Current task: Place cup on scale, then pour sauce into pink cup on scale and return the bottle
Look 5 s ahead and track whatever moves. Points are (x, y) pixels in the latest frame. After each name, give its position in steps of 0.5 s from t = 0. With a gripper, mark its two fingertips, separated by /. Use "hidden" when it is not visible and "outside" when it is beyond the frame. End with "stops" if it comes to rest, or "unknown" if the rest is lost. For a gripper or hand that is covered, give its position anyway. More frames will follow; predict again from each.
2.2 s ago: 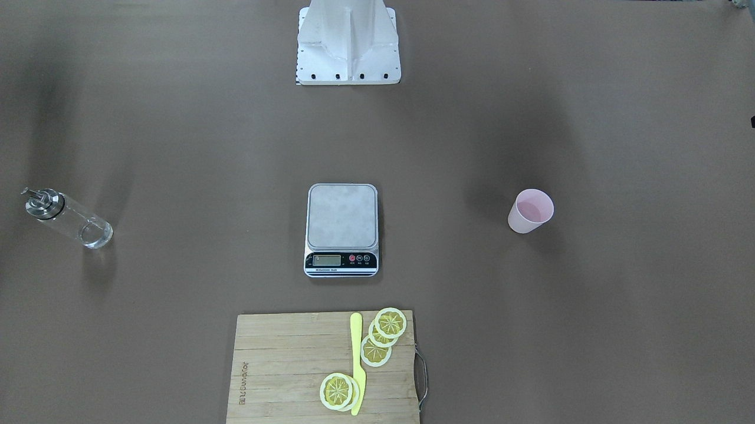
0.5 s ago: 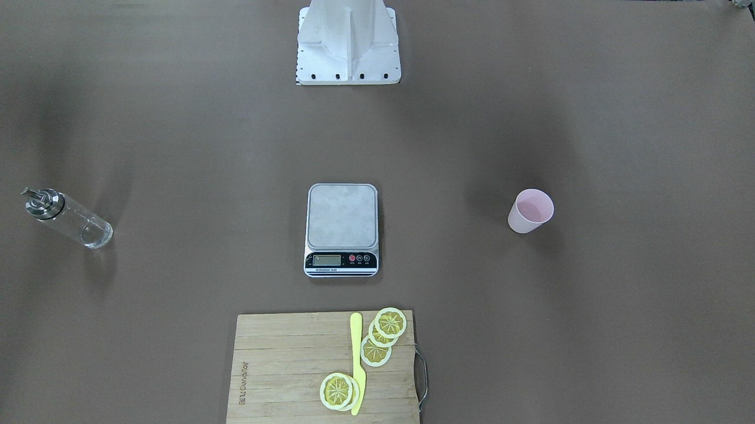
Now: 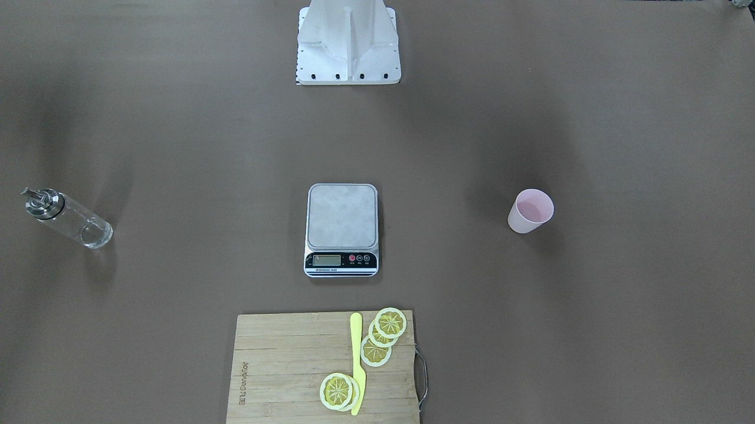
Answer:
pink plastic cup: (531, 211) (531, 211) (531, 211) (531, 211) (531, 211) (531, 211) (530, 211) (511, 213) (492, 214) (454, 209) (384, 191)
right gripper: outside outside outside (604, 181)/(648, 196) (559, 191)/(595, 201) (543, 201)/(569, 207) (539, 211)/(554, 213) (524, 213)/(536, 215) (509, 215)/(517, 217) (473, 209)/(479, 211) (403, 190)/(409, 191)

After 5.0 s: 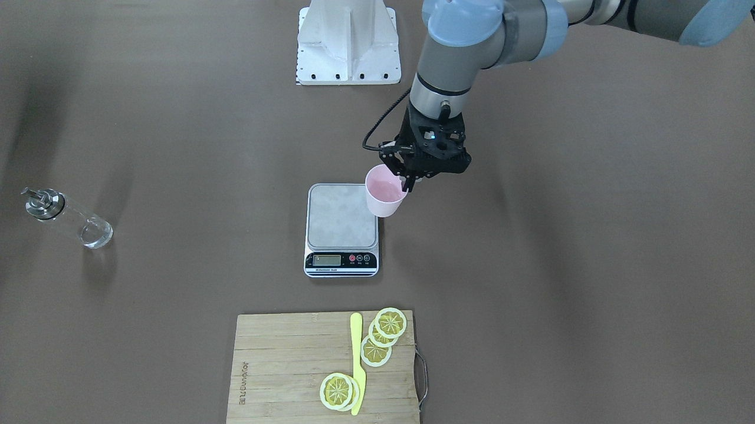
pink plastic cup: (385, 191) (367, 193) (350, 195) (336, 198) (333, 202) stops
right gripper: (403, 190)/(409, 191) (385, 192)/(391, 193) (367, 194)/(373, 195) (350, 196)/(362, 197) (338, 196)/(369, 198) (329, 195)/(378, 199) (352, 190)/(405, 199) (490, 195)/(547, 212) (628, 200)/(688, 225) outside outside

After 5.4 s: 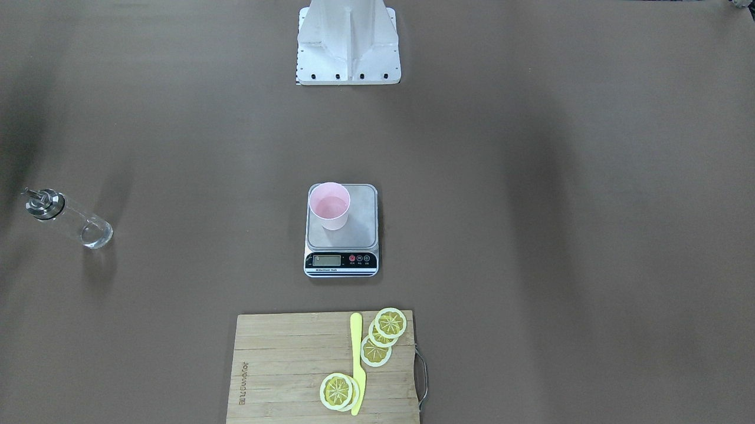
left gripper: outside (12, 191)/(0, 237) (29, 192)/(12, 238) (55, 195)/(30, 241) (66, 196)/(38, 242) (71, 197)/(43, 242) (77, 198)/(49, 243) (79, 198)/(52, 243) (79, 196)/(52, 242) (68, 188)/(38, 231) (57, 180)/(24, 221)

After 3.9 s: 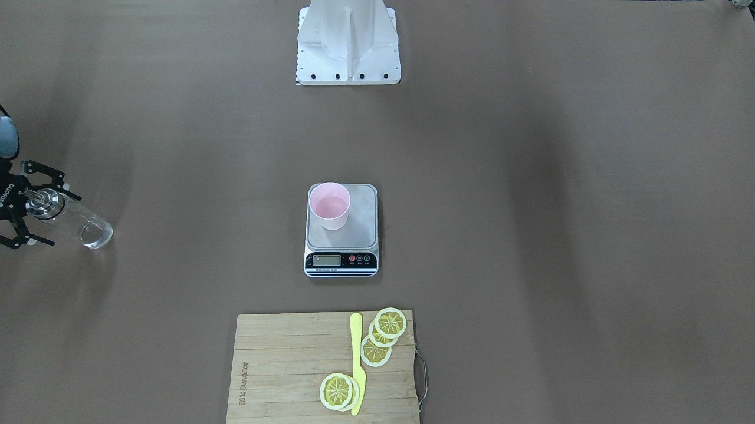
left gripper: (81, 198)/(54, 244) (70, 190)/(40, 233) (59, 181)/(26, 222) outside outside outside outside outside (32, 169)/(2, 192) (52, 173)/(13, 191) (72, 177)/(23, 191)

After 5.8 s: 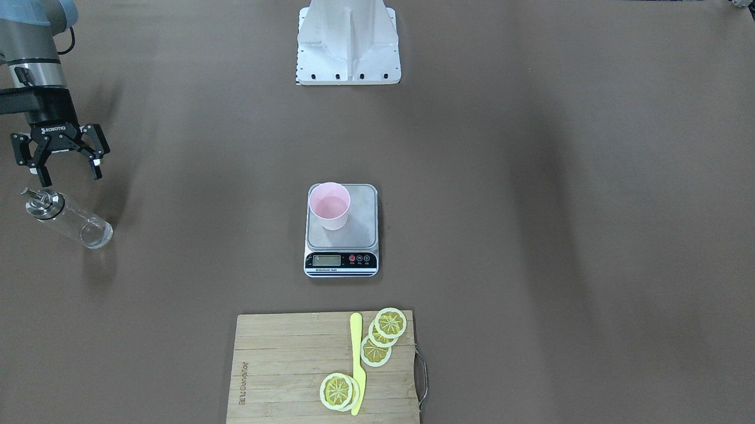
left gripper: (98, 178)/(47, 186) (102, 185)/(52, 192) (103, 192)/(52, 197) (104, 198)/(51, 203) (105, 203)/(51, 208) (102, 215)/(49, 220) (103, 221)/(50, 227) (104, 226)/(51, 233) (105, 232)/(53, 239) (101, 233)/(55, 240) (97, 234)/(57, 240)

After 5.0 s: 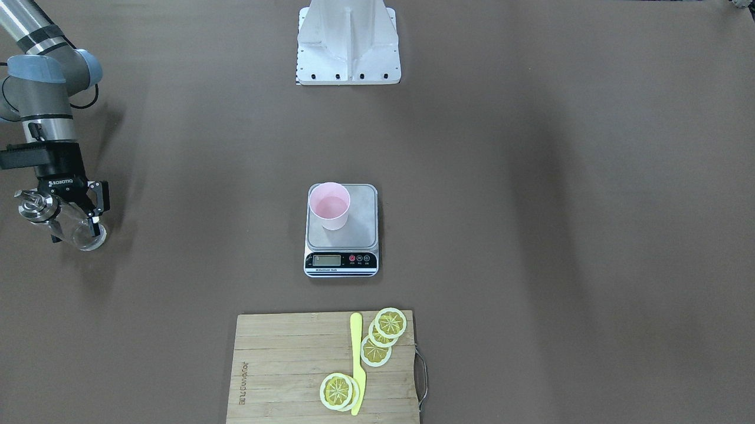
glass sauce bottle with metal spout: (63, 220) (71, 215) (79, 209) (102, 202) (159, 194) (195, 188) (202, 184) (209, 180) (215, 177) (222, 176) (228, 174)
left gripper: (97, 234)/(57, 240) (104, 230)/(61, 235) (111, 225)/(65, 230) (130, 220)/(83, 223) (177, 215)/(132, 214) (207, 210)/(163, 206) (210, 205)/(169, 200) (214, 200)/(175, 193) (217, 195)/(181, 188) (219, 192)/(187, 184) (221, 188)/(194, 181)

